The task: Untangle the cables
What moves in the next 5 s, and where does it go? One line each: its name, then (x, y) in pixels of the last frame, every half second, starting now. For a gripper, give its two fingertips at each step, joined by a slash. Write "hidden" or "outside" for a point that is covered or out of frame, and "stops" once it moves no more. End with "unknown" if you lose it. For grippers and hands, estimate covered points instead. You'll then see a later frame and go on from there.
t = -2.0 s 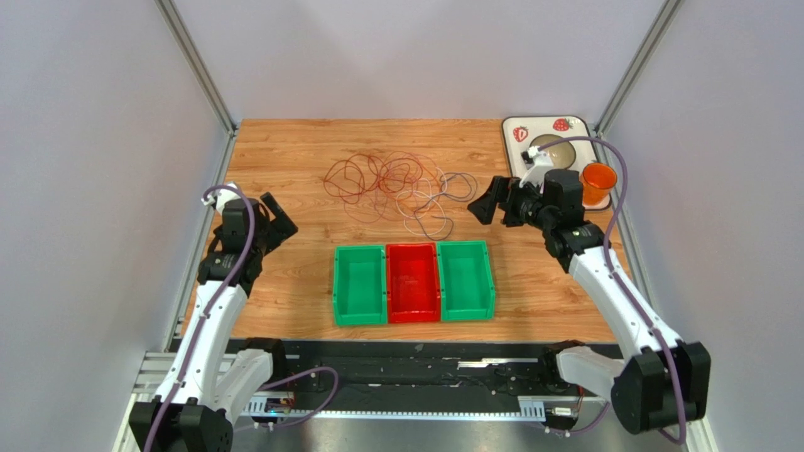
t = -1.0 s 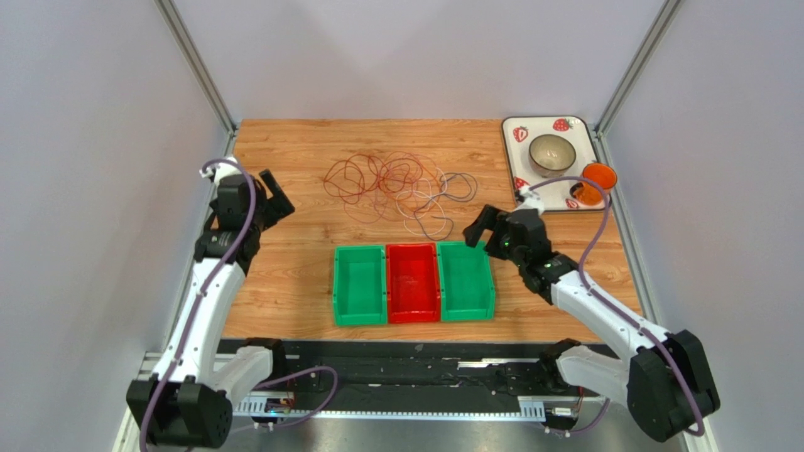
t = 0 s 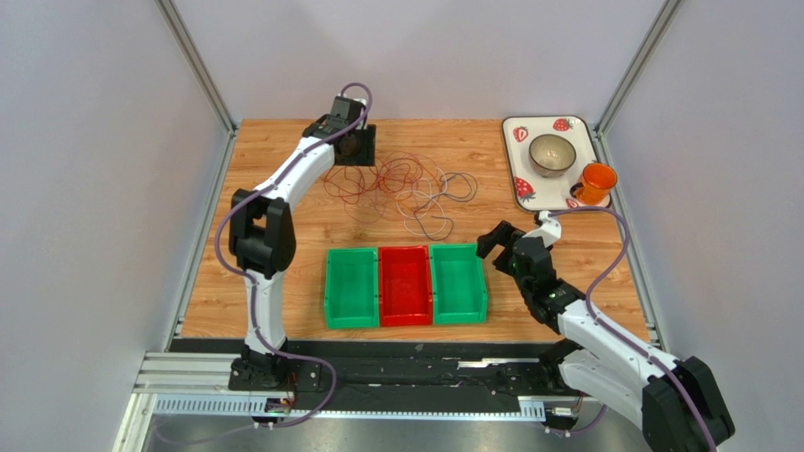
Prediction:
orange cable: (404, 183) (404, 183) (404, 183) (404, 183) (404, 183) (404, 183) (404, 183) (401, 167) (412, 101) (410, 122) (388, 86)
robot's left gripper: (353, 163)/(372, 164) (370, 156)/(386, 159) (380, 152)/(394, 157) (384, 159)/(394, 162) (385, 157)/(392, 160) (386, 157)/(391, 159) (387, 165)/(387, 165) (386, 134)/(386, 134) (390, 26)/(390, 26) (367, 52)/(367, 52) outside

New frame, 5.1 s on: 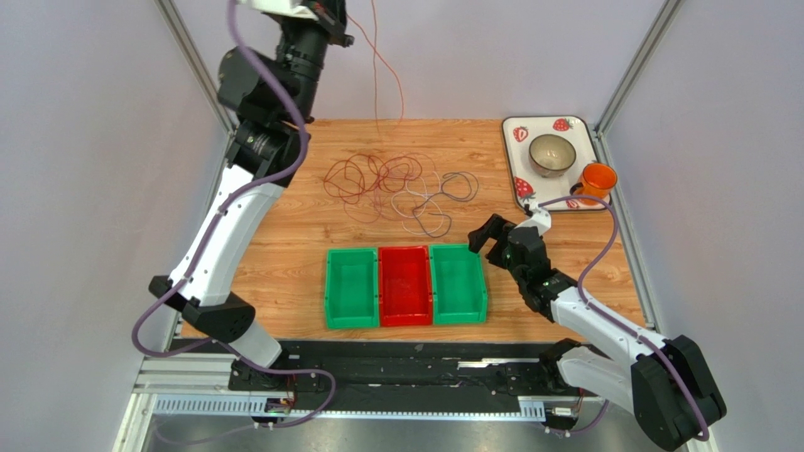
orange cable: (379, 68) (319, 104) (289, 158) (287, 207) (316, 226) (340, 241) (338, 250) (341, 257) (347, 267) (350, 269) (352, 272)
robot's left gripper: outside outside (237, 95)/(237, 95) (261, 135)/(261, 135) (271, 155)/(271, 155) (316, 185)/(316, 185) (314, 214)/(314, 214) (324, 238)/(324, 238) (334, 219)/(334, 219) (339, 220)/(339, 220) (349, 209)/(349, 209)

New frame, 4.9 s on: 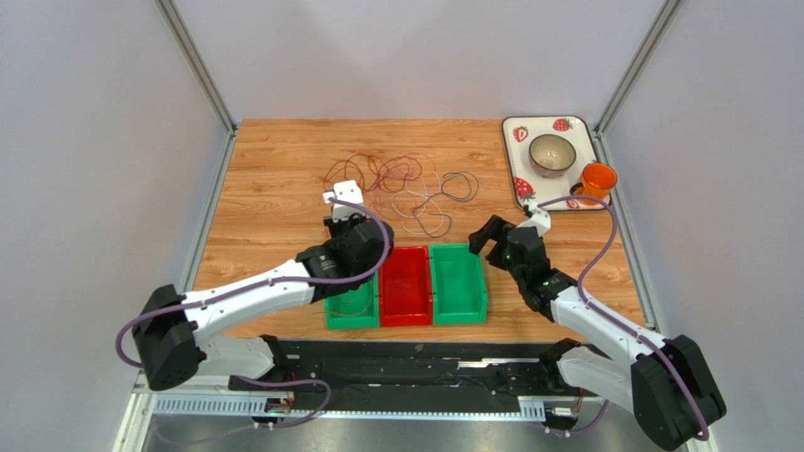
robot's left gripper: (346, 214)/(346, 214) (349, 233)/(349, 233) (362, 255)/(362, 255) (368, 260)/(368, 260) (350, 275)/(350, 275) (350, 291)/(350, 291) (348, 287)/(365, 287) (333, 264)/(364, 265) (347, 214)/(372, 217) (373, 229)/(394, 234) (376, 247)/(383, 249)

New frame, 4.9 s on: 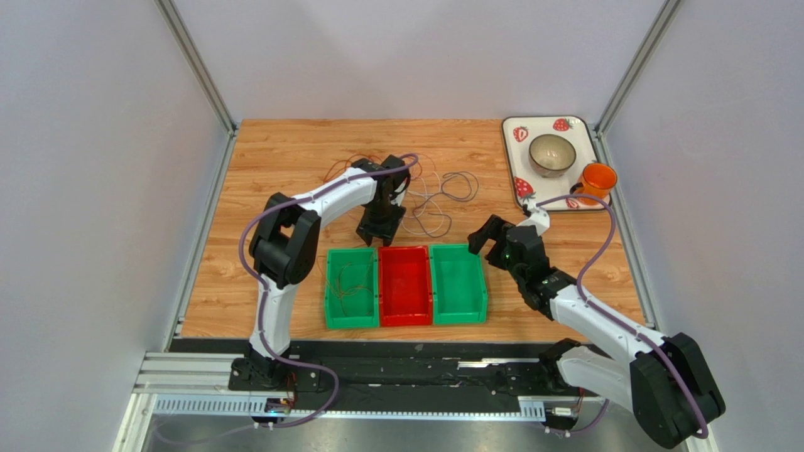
orange cable: (354, 276) (347, 271) (343, 260) (343, 277) (351, 287) stops
robot's left gripper: (372, 246)/(386, 250) (374, 236)/(374, 236) (369, 216)/(369, 216) (369, 254)/(369, 254) (380, 270)/(380, 270) (369, 260)/(369, 260) (366, 267)/(366, 267) (364, 266)/(370, 266) (360, 255)/(377, 255) (350, 263)/(351, 263) (364, 266)/(364, 266)

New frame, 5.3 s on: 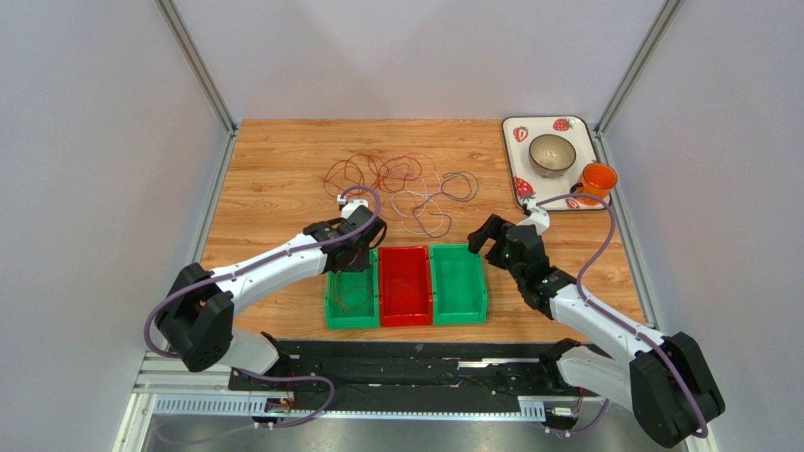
robot's left gripper: (357, 264)/(357, 264) (352, 257)/(352, 257) (343, 246)/(349, 246) (370, 150)/(376, 149) (377, 148)/(383, 147) (379, 152)/(389, 151) (374, 149)/(385, 148) (371, 156)/(382, 154) (373, 158)/(382, 156) (377, 158)/(378, 158) (379, 161)/(379, 161)
robot's right gripper: (470, 237)/(498, 248) (470, 237)/(498, 248) (469, 236)/(498, 248) (467, 236)/(496, 248) (464, 235)/(493, 247) (460, 234)/(490, 245) (461, 237)/(490, 248) (461, 237)/(490, 248) (460, 236)/(490, 247) (460, 236)/(489, 246) (452, 229)/(482, 237)

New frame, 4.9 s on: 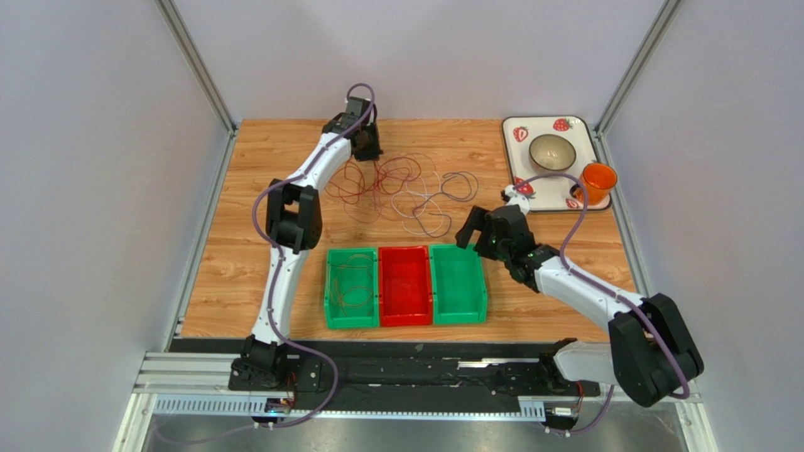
blue cable: (446, 200) (446, 200) (446, 200) (446, 200) (446, 200) (446, 200) (447, 196) (448, 170) (479, 96) (503, 74) (489, 79)
robot's left gripper: (378, 158)/(378, 158) (379, 167)/(379, 167) (378, 166)/(378, 166) (379, 167)/(379, 167) (379, 167)/(379, 167) (380, 167)/(380, 167) (380, 167)/(380, 167) (380, 166)/(380, 166) (379, 167)/(379, 167) (378, 168)/(378, 168) (375, 175)/(389, 172)
robot's right gripper: (457, 236)/(486, 245) (433, 192)/(462, 199) (438, 187)/(465, 194) (452, 188)/(479, 193) (466, 182)/(488, 188) (473, 188)/(476, 189) (471, 187)/(471, 187) (473, 142)/(473, 142) (508, 59)/(508, 59) (562, 8)/(562, 8) (512, 36)/(512, 36)

